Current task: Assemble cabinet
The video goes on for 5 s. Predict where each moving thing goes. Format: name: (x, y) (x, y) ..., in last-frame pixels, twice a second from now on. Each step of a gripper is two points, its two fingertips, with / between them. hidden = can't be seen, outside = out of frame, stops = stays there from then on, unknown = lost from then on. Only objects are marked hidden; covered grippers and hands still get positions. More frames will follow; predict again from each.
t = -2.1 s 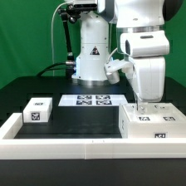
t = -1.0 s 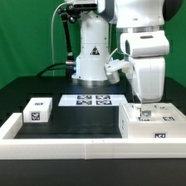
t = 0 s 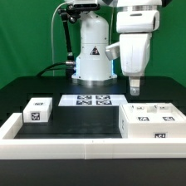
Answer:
gripper: (136, 94)/(139, 85) (126, 93)/(150, 87) (126, 93)/(156, 88) (131, 94)/(167, 92) (132, 96)/(168, 95) (132, 100)/(167, 100) (127, 104)/(161, 103) (126, 111)/(159, 110) (122, 116)/(155, 115) (128, 121)/(161, 120) (127, 122)/(161, 121)

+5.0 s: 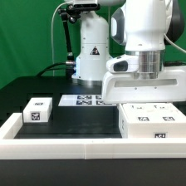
white cabinet body with doors: (153, 122) (153, 122) (153, 122) (152, 122) (152, 118) (152, 115) (151, 112) (151, 110) (151, 108) (151, 107) (152, 106)
gripper: (127, 122)/(161, 121) (127, 122)/(161, 121) (126, 122)/(159, 121) (137, 122)/(147, 121) (142, 122)/(142, 122) (141, 112)/(141, 112) (143, 102)/(143, 102) (140, 99)/(140, 99) (143, 88)/(143, 88) (144, 84)/(144, 84) (146, 78)/(146, 78)

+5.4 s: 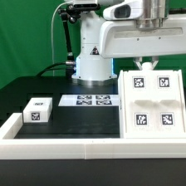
white cabinet body with doors: (152, 105) (155, 104) (155, 105) (153, 105) (156, 110) stops
gripper: (145, 77)/(145, 77) (148, 74)/(149, 74) (149, 76)/(149, 76) (142, 73)/(143, 73) (148, 71)/(148, 71) (153, 68)/(153, 68) (142, 69)/(164, 68) (107, 75)/(143, 72) (57, 82)/(92, 81) (53, 84)/(88, 83) (42, 88)/(76, 88)

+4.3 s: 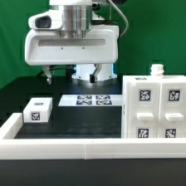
white cabinet top block: (38, 110) (38, 110) (38, 110) (38, 110) (38, 110) (39, 108) (45, 101) (58, 89) (98, 59) (128, 43) (143, 45)
gripper: (53, 84)/(88, 83) (52, 84)/(88, 83) (30, 93)/(62, 93) (20, 98)/(52, 97) (20, 104)/(52, 104) (21, 106)/(52, 105) (26, 106)/(48, 106) (39, 84)/(62, 83) (76, 53)/(100, 53) (116, 36)/(145, 38) (115, 37)/(144, 39)

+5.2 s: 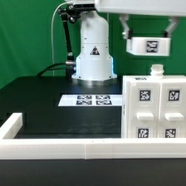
white cabinet body with doors: (156, 110) (156, 110) (156, 110) (151, 110) (152, 110) (152, 110) (152, 110) (152, 110) (149, 110) (150, 110) (152, 110)
white cabinet top block: (148, 46) (167, 57) (162, 58) (155, 64) (156, 65) (157, 65) (157, 65) (156, 65) (154, 65) (153, 65) (151, 65)
gripper: (122, 38)/(151, 39) (151, 48)/(182, 50) (147, 50)/(178, 52) (137, 56)/(168, 58) (139, 57)/(170, 59) (132, 57)/(176, 59) (127, 58)/(171, 59) (130, 61)/(173, 61) (136, 61)/(166, 62) (136, 61)/(167, 62) (138, 61)/(168, 62)

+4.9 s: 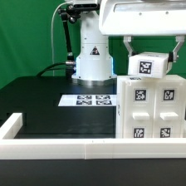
white cabinet body with doors: (151, 110) (155, 110) (158, 110) stops
white cabinet top block: (150, 65) (154, 65) (158, 65) (159, 65) stops
gripper: (137, 61)/(168, 62) (142, 61)/(169, 62) (149, 62)/(168, 63) (153, 62)/(163, 63) (156, 56)/(172, 55) (157, 51)/(178, 48) (155, 52)/outside (154, 51)/outside (147, 51)/outside (148, 50)/(180, 48) (155, 48)/(167, 50)

